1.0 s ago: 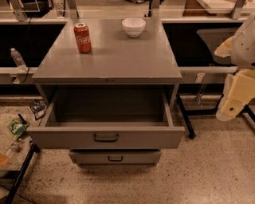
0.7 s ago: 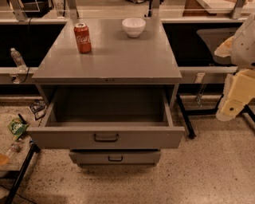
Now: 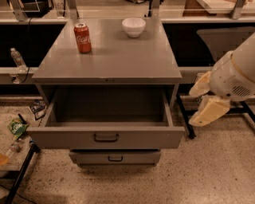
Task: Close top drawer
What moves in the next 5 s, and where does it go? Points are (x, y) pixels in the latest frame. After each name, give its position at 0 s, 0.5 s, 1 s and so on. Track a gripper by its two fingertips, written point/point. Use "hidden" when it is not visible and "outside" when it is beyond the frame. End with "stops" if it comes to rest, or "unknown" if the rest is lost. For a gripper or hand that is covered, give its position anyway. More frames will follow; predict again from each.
gray drawer with black handle: (107, 119) (107, 119) (107, 119) (107, 119) (107, 119) (107, 119) (107, 118) (107, 116) (108, 113) (108, 110) (108, 109)
robot gripper with yellow fingers: (190, 94)/(190, 123) (169, 123)/(170, 131) (155, 146)/(156, 151) (150, 148)/(150, 152) (144, 149)/(144, 153) (138, 148)/(139, 153) (135, 143)/(136, 147) (134, 137)/(134, 141) (132, 128)/(132, 132) (131, 122)/(131, 126) (129, 116)/(129, 120)

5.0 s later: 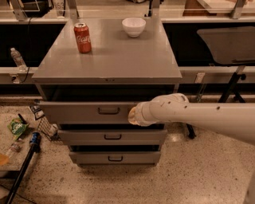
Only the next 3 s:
robot gripper with yellow fingers: (129, 116)/(129, 120) (129, 113)/(129, 117) (129, 112)/(129, 116) (130, 114)/(129, 118) (130, 119)/(130, 123) (127, 120)/(127, 124) (125, 121)/(125, 126)

